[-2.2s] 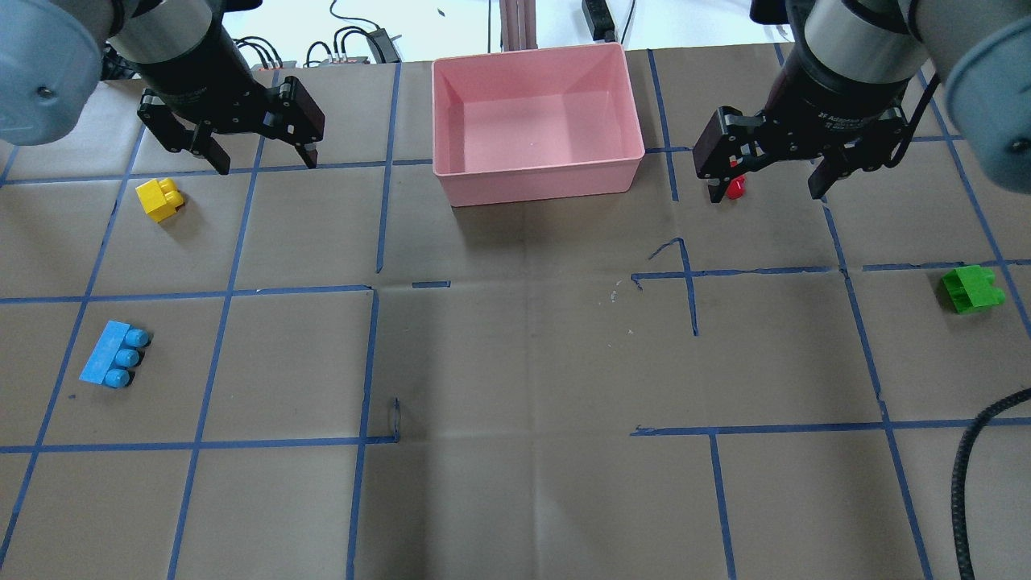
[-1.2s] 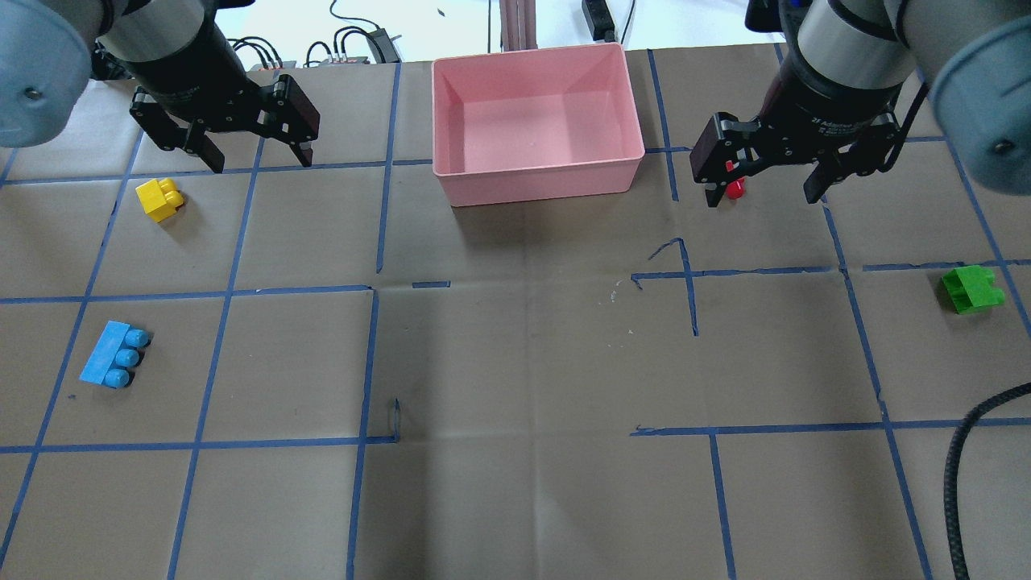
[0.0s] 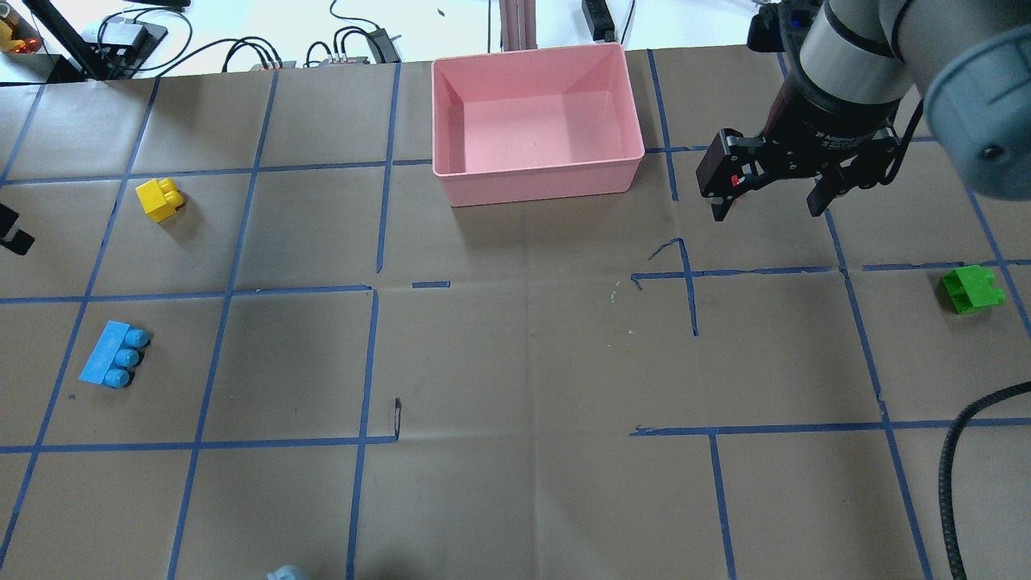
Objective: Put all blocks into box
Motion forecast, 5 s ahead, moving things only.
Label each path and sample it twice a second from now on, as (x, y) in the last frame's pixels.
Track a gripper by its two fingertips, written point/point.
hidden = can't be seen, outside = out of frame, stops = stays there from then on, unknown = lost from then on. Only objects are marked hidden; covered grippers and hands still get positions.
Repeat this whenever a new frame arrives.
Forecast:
blue block: (114, 353) (114, 353) (114, 353) (114, 353) (114, 353) (114, 353) (114, 353) (114, 353) (108, 354) (76, 330) (22, 258)
robot's left gripper: outside/(30, 250) outside outside/(32, 344) (33, 338)/(87, 344) (75, 329)/(124, 336) (93, 332)/(140, 339) (102, 337)/(147, 345) (106, 339)/(148, 347) (114, 342)/(143, 347) (84, 320)/(116, 327) (13, 235)/(49, 242)
robot's right gripper: (720, 214)/(807, 210) (816, 207)/(898, 190) (967, 223)/outside (1010, 242)/outside (1004, 266)/outside (996, 268)/outside (973, 269)/outside (965, 279)/(1023, 275) (955, 286)/(1010, 283) (954, 291)/(1001, 287) (963, 288)/(1001, 286)

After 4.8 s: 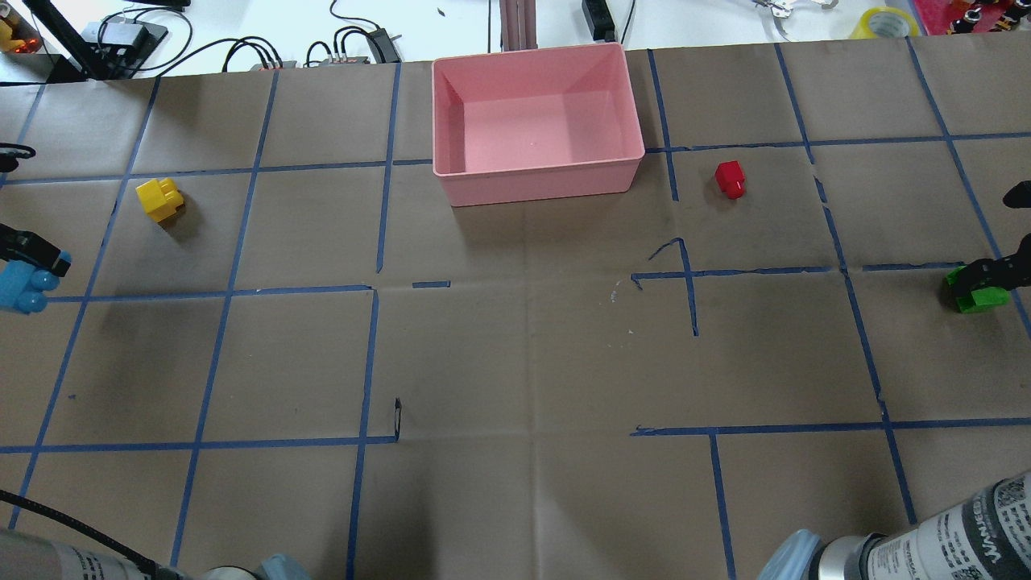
blue block: (26, 282) (15, 209) (158, 134) (330, 52) (451, 68) (485, 105) (484, 135) (483, 145) stops
green block: (976, 288) (1002, 272) (1024, 222) (1021, 164) (902, 124) (793, 111) (729, 75) (622, 53) (538, 54) (527, 108) (532, 134)
robot's left gripper: (34, 264)/(68, 272) (20, 191)/(59, 195) (153, 111)/(195, 107) (320, 45)/(360, 35) (431, 64)/(466, 51) (464, 94)/(500, 81) (441, 76)/(495, 58) (331, 35)/(393, 19) (186, 46)/(250, 36) (96, 81)/(157, 73) (56, 108)/(114, 96)
robot's right gripper: (959, 291)/(997, 288) (984, 273)/(1024, 270) outside (1005, 166)/outside (879, 126)/(923, 118) (769, 113)/(810, 104) (710, 77)/(751, 69) (596, 47)/(636, 45) (504, 53)/(542, 51) (483, 65)/(538, 60) (544, 74)/(603, 66)

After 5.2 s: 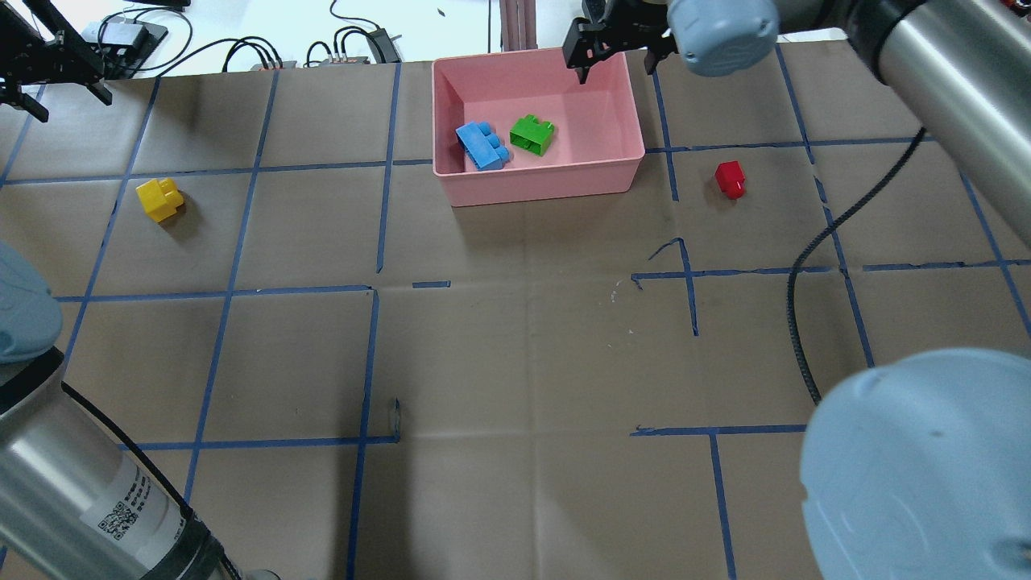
yellow block: (159, 198) (159, 198) (159, 198) (159, 198) (159, 198) (157, 200) (147, 192) (186, 144) (251, 81) (356, 63) (444, 87)
red block: (730, 179) (730, 179) (730, 179) (730, 179) (730, 179) (730, 179) (730, 179) (728, 179) (726, 180) (735, 170) (750, 151)
robot's left gripper: (48, 119)/(106, 102) (57, 151)/(108, 120) (96, 180)/(140, 148) (123, 200)/(165, 169) (136, 213)/(178, 182) (144, 218)/(181, 191) (145, 211)/(172, 190) (133, 157)/(163, 138) (218, 81)/(254, 66) (352, 76)/(389, 66) (437, 85)/(474, 76)
robot's right gripper: (589, 81)/(651, 73) (737, 117)/(805, 111) (740, 140)/(801, 133) (709, 148)/(763, 139) (692, 158)/(743, 150) (697, 184)/(747, 177) (719, 179)/(757, 175) (715, 179)/(753, 176) (712, 176)/(739, 173) (722, 167)/(742, 165) (736, 146)/(758, 143)

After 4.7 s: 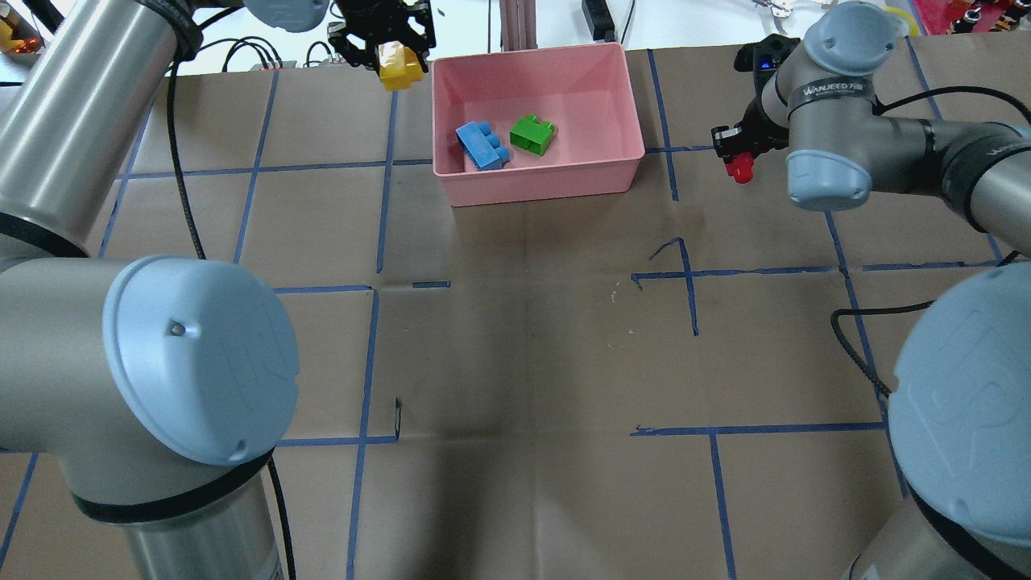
yellow block: (398, 64) (467, 98) (469, 103) stops
red block: (739, 164) (756, 145) (691, 115) (627, 85) (579, 107) (565, 122) (599, 124) stops
robot's left gripper: (388, 77)/(424, 68) (446, 86)/(485, 77) (424, 66)/(479, 54) (333, 60)/(397, 51) (284, 111)/(356, 108) (261, 171)/(340, 168) (244, 175)/(323, 172) (234, 175)/(312, 170) (241, 176)/(319, 171) stops
robot's right gripper: (727, 159)/(748, 157) (741, 139)/(763, 136) (725, 112)/(748, 108) (611, 77)/(634, 74) (533, 59)/(555, 57) (514, 65)/(562, 59) (569, 69)/(627, 59) (680, 116)/(749, 103) (728, 211)/(811, 195) (716, 268)/(803, 253) (708, 267)/(795, 255)

